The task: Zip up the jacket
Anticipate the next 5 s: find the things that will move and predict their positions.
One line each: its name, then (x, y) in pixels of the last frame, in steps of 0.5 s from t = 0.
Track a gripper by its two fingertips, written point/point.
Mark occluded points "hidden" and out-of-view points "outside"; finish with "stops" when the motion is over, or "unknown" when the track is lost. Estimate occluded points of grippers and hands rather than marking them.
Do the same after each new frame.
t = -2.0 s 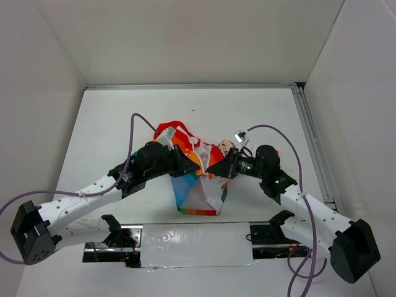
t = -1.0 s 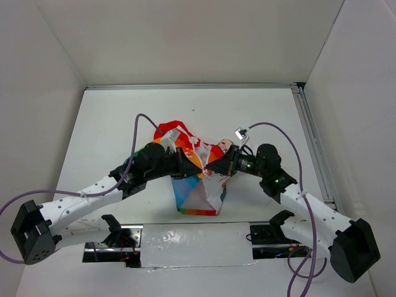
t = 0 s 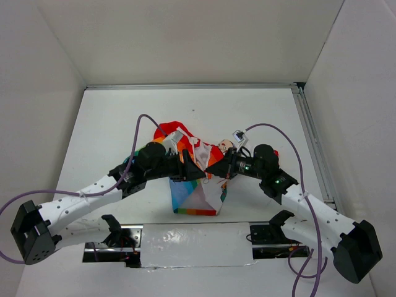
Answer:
robot's left gripper: (197, 174)/(205, 174) (199, 174)/(203, 174) (202, 175)/(202, 175) (206, 179)/(206, 179) (208, 181)/(208, 181) (200, 181)/(200, 181) (196, 169)/(196, 169) (197, 172)/(197, 172) stops
robot's right gripper: (206, 169)/(206, 169) (205, 168)/(205, 168) (205, 167)/(205, 167) (207, 166)/(207, 166) (210, 167)/(210, 167) (209, 168)/(215, 167) (206, 181)/(219, 174) (200, 178)/(213, 170) (195, 177)/(204, 171) (199, 175)/(203, 173) (201, 179)/(204, 177)

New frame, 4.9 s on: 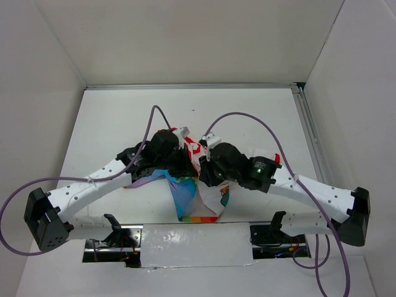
robot's left gripper: (197, 174)/(197, 174) (200, 178)/(200, 178) (198, 187)/(198, 187) (194, 191)/(194, 191) (192, 192)/(192, 192) (192, 184)/(192, 184) stops
robot's right gripper: (200, 178)/(204, 176) (203, 181)/(206, 180) (206, 187)/(209, 187) (207, 185)/(207, 185) (198, 193)/(200, 192) (200, 195)/(204, 191) (197, 189)/(200, 186) (197, 184)/(201, 181) (198, 188)/(201, 185) (197, 185)/(197, 185) (196, 186)/(196, 186)

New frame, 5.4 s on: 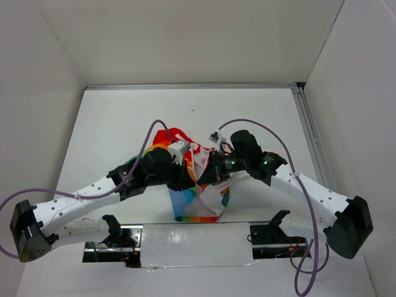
robot's left gripper: (195, 184)/(195, 184) (194, 185)/(194, 185) (188, 182)/(199, 188) (181, 175)/(197, 190) (186, 174)/(195, 182) (187, 172)/(198, 181) (198, 174)/(198, 174) (197, 176)/(197, 176) (201, 170)/(201, 170) (197, 173)/(197, 173) (198, 175)/(198, 175)
robot's right gripper: (197, 183)/(197, 183) (201, 174)/(201, 174) (199, 175)/(199, 175) (201, 171)/(201, 171) (201, 172)/(201, 172) (203, 169)/(203, 169) (202, 169)/(202, 169) (204, 164)/(204, 164) (208, 167)/(208, 167) (209, 163)/(215, 161) (202, 182)/(207, 175)

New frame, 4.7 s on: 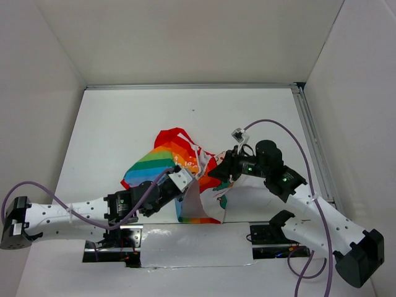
robot's right gripper: (208, 173)/(213, 169) (200, 185)/(205, 177) (199, 186)/(202, 179) (199, 186)/(199, 183) (200, 178)/(201, 176) (209, 166)/(209, 166) (205, 178)/(208, 173) (197, 182)/(203, 174) (194, 185)/(198, 176) (196, 180)/(196, 180) (201, 175)/(201, 175)

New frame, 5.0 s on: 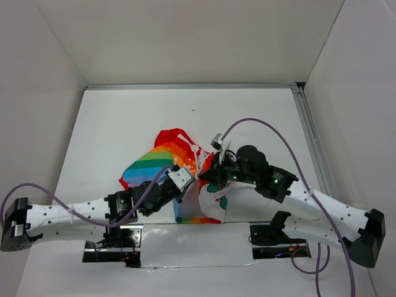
rainbow and white jacket: (194, 173) (194, 173) (193, 173) (193, 173) (193, 173) (193, 174) (193, 174) (191, 168) (192, 163) (193, 159) (193, 157)
robot's left gripper: (195, 177)/(195, 177) (197, 178)/(197, 178) (193, 177)/(193, 177) (187, 172)/(192, 177) (175, 193)/(195, 189) (184, 203)/(202, 191) (171, 206)/(186, 192) (162, 187)/(174, 172) (159, 165)/(171, 150) (161, 173)/(173, 158) (167, 180)/(178, 164)
robot's right gripper: (201, 175)/(201, 175) (203, 174)/(203, 174) (197, 171)/(197, 171) (198, 168)/(198, 168) (206, 175)/(206, 175) (199, 190)/(199, 190) (192, 199)/(192, 199) (182, 186)/(182, 186) (176, 172)/(176, 172) (176, 171)/(176, 171) (177, 176)/(177, 176)

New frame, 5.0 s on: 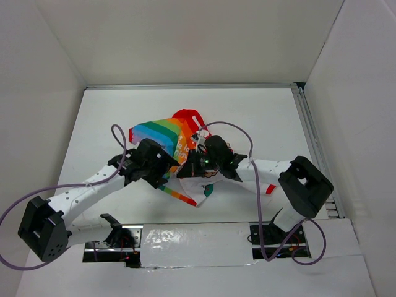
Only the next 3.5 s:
robot's left gripper: (167, 180)/(178, 164) (168, 177)/(177, 164) (173, 176)/(180, 165) (176, 171)/(177, 169) (176, 168)/(176, 168) (176, 165)/(176, 165) (170, 164)/(170, 164) (151, 188)/(166, 172)
robot's right gripper: (177, 176)/(177, 176) (176, 178)/(176, 178) (176, 177)/(176, 177) (176, 177)/(176, 177) (183, 172)/(183, 172) (196, 156)/(196, 156) (222, 119)/(222, 119) (242, 103)/(260, 109)

